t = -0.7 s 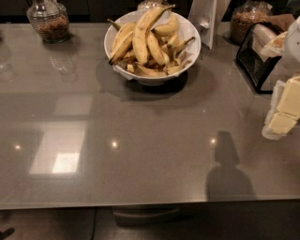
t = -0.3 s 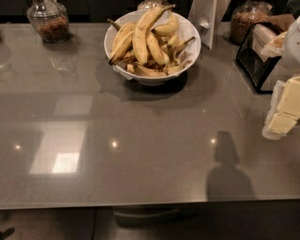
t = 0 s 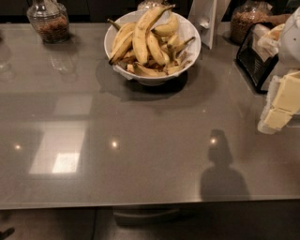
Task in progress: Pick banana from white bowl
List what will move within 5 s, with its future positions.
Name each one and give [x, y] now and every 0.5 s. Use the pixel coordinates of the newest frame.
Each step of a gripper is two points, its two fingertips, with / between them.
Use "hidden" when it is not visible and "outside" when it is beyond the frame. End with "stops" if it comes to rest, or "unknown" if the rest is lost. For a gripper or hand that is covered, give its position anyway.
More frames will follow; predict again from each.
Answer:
robot gripper: [270, 127]/[263, 130] [243, 97]/[237, 99] [227, 72]/[222, 74] [217, 50]/[212, 52] [206, 34]/[201, 24] [192, 19]/[185, 4] [177, 2]/[162, 0] outside outside [162, 7]/[136, 0] [161, 11]/[133, 0]

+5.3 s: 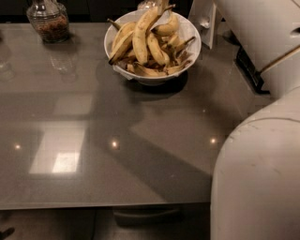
long spotted yellow banana: [144, 31] [144, 31] [144, 31] [144, 31] [144, 31] [144, 31] [144, 32] [145, 32] [148, 30] [154, 27] [164, 29]
robot gripper: [160, 14]/[132, 0] [159, 18]/[131, 0] [158, 21]/[130, 0] [159, 23]/[130, 3] [158, 25]/[131, 7] [157, 26]/[131, 10] [156, 27]/[135, 13] [156, 26]/[141, 14] [162, 21]/[148, 8] [172, 15]/[158, 2] [184, 20]/[171, 5]

